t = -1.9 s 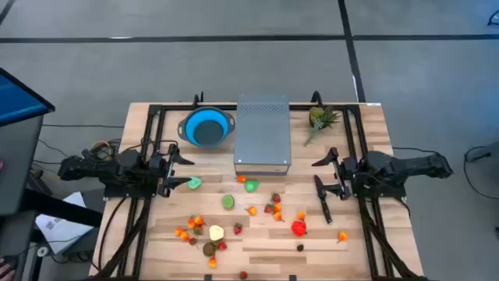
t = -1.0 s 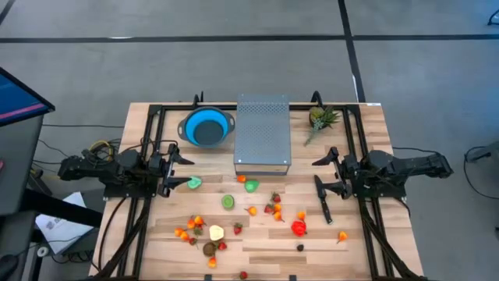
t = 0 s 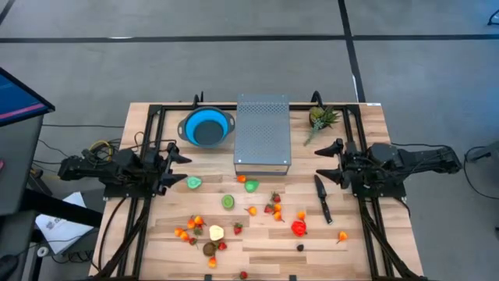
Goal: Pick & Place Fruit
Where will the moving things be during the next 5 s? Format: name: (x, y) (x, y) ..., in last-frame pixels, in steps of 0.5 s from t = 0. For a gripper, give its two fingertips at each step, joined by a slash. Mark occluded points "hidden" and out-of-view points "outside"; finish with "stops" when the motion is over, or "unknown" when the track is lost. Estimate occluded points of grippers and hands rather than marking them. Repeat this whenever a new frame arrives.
robot's left gripper: (192, 161)/(188, 175) (191, 156)/(188, 169) (191, 154)/(188, 167) (195, 150)/(193, 161) (211, 146)/(213, 155) (210, 145)/(212, 150) (208, 142)/(211, 147) (207, 136)/(215, 149) (210, 139)/(218, 153) (208, 139)/(215, 152) (208, 140)/(213, 148)

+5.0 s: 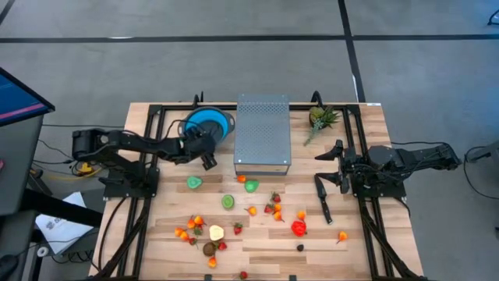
blue and grey colander: (207, 127) (203, 125) (206, 116) (219, 98) (242, 94) (257, 97) (257, 107) (256, 117) (258, 122) stops
robot's left gripper: (208, 140)/(213, 148) (209, 138)/(209, 139) (208, 133)/(208, 134) (220, 114)/(220, 115) (251, 110)/(251, 111) (261, 122)/(261, 122) (261, 133)/(261, 134) (256, 138)/(257, 139) (258, 133)/(260, 141) (260, 135)/(263, 147) (243, 136)/(244, 140)

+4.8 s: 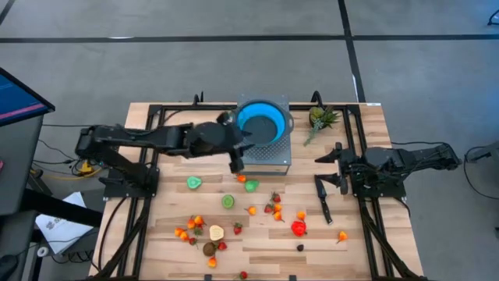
blue and grey colander: (260, 123) (260, 123) (260, 123) (260, 123) (260, 123) (257, 124) (253, 124) (257, 116) (261, 108) stops
robot's left gripper: (251, 133)/(254, 142) (234, 134)/(234, 134) (228, 128)/(228, 128) (222, 121)/(222, 121) (201, 121)/(201, 121) stops
robot's right gripper: (316, 176)/(315, 162) (316, 169)/(315, 156) (317, 148)/(319, 141) (310, 135)/(311, 135) (294, 128)/(295, 131) (280, 125)/(280, 127) (277, 125)/(277, 125) (281, 114)/(281, 114) (286, 106)/(286, 106) (286, 107)/(286, 108) (284, 109)/(285, 112)

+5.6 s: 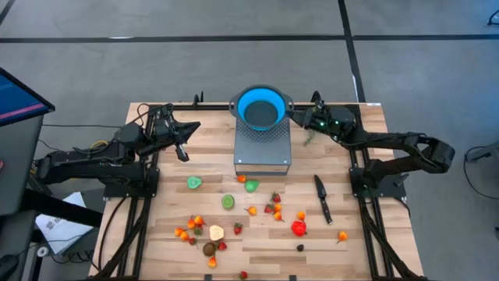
robot's left gripper: (201, 123)/(201, 123) (201, 123)/(201, 123) (201, 123)/(201, 123) (209, 146)/(209, 146) (213, 157)/(213, 157) (207, 172)/(207, 172) (204, 181)/(204, 181) (203, 170)/(207, 180) (203, 167)/(207, 184) (193, 174)/(199, 188) (187, 176)/(194, 189)
robot's right gripper: (285, 112)/(286, 114) (298, 127)/(299, 127) (299, 143)/(300, 142) (291, 151)/(292, 149) (287, 161)/(287, 157) stops

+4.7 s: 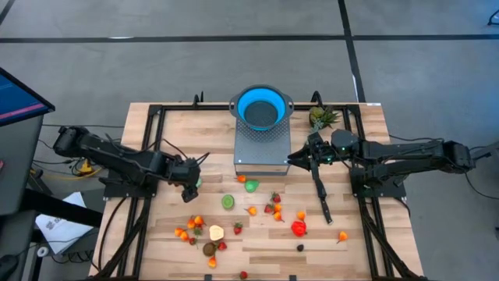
light green pear half: (194, 183) (194, 183) (195, 183) (196, 183) (196, 183) (196, 183) (196, 183) (197, 183) (198, 184) (200, 185) (207, 176)
robot's left gripper: (190, 175)/(196, 188) (188, 177)/(194, 190) (192, 179)/(198, 191) (192, 176)/(198, 188) (194, 175)/(198, 188) (196, 175)/(198, 189) (196, 178)/(198, 189) (196, 178)/(198, 189) (197, 179)/(199, 189) (201, 181)/(202, 191) (209, 177)/(211, 187)

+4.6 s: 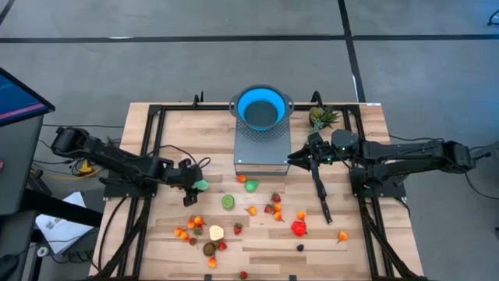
light green pear half: (200, 185) (209, 174) (217, 164) (227, 145) (241, 126) (248, 115) (252, 106) (255, 108) stops
robot's left gripper: (201, 180)/(203, 191) (210, 175)/(212, 185) (218, 159)/(221, 169) (223, 138)/(226, 148) (240, 120)/(245, 130) (253, 102)/(259, 112) (251, 97)/(258, 107) (251, 97)/(259, 106) (255, 104)/(256, 106) (237, 118)/(237, 118) (213, 125)/(213, 125)
robot's right gripper: (287, 162)/(287, 158) (287, 162)/(287, 158) (287, 162)/(287, 158) (287, 162)/(287, 158) (287, 161)/(287, 157) (287, 161)/(287, 157) (287, 161)/(287, 157) (287, 160)/(287, 155) (287, 154)/(287, 149) (281, 148)/(281, 144) (266, 141)/(266, 132)

